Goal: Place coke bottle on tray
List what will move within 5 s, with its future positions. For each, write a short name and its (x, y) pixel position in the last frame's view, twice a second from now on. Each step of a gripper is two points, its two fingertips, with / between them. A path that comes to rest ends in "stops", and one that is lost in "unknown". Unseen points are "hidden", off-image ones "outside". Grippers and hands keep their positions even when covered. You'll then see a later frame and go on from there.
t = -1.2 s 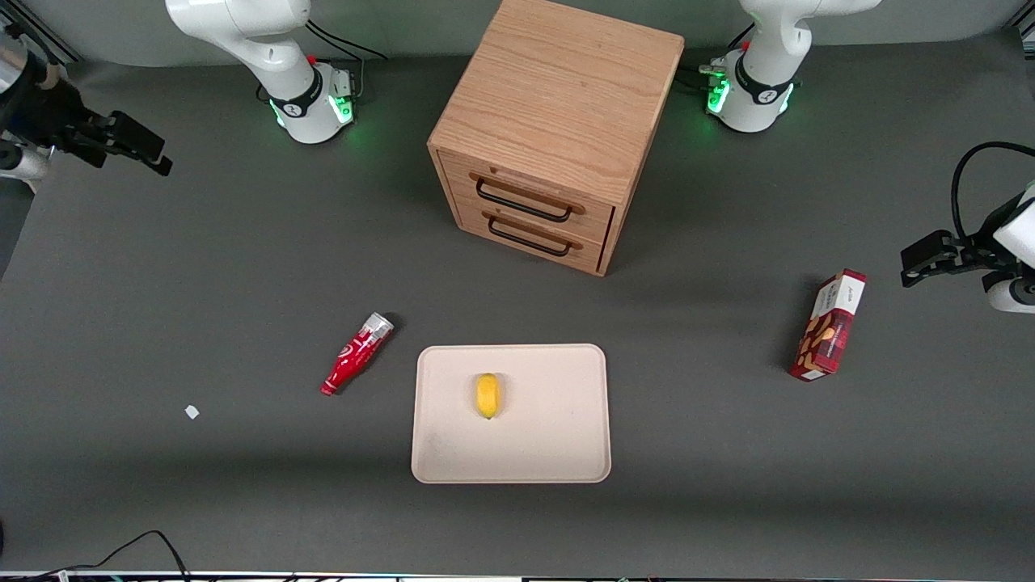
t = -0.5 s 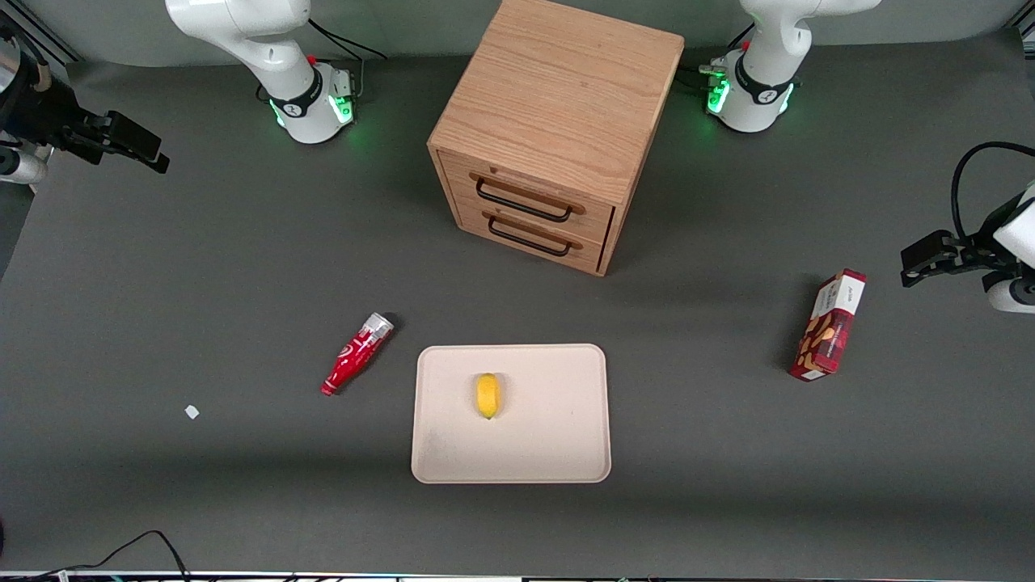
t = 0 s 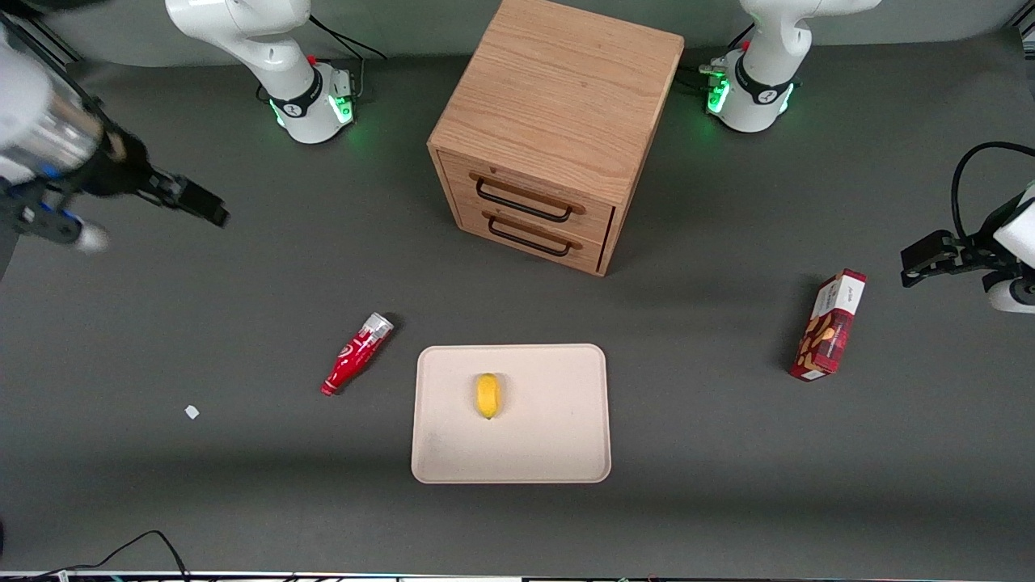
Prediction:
red coke bottle: (357, 352) (357, 352) (357, 352) (358, 352) (357, 353) (342, 355) (377, 368) (431, 395) (436, 400) (444, 402) (455, 403)
gripper: (167, 200)/(223, 219) (297, 307)/(333, 341) (342, 336)/(370, 367) (351, 337)/(375, 363) (359, 342)/(376, 357) (328, 340)/(352, 354) (383, 357)/(410, 365) (428, 386)/(451, 391) (427, 391)/(454, 396) (417, 394)/(458, 402) (373, 380)/(422, 390)

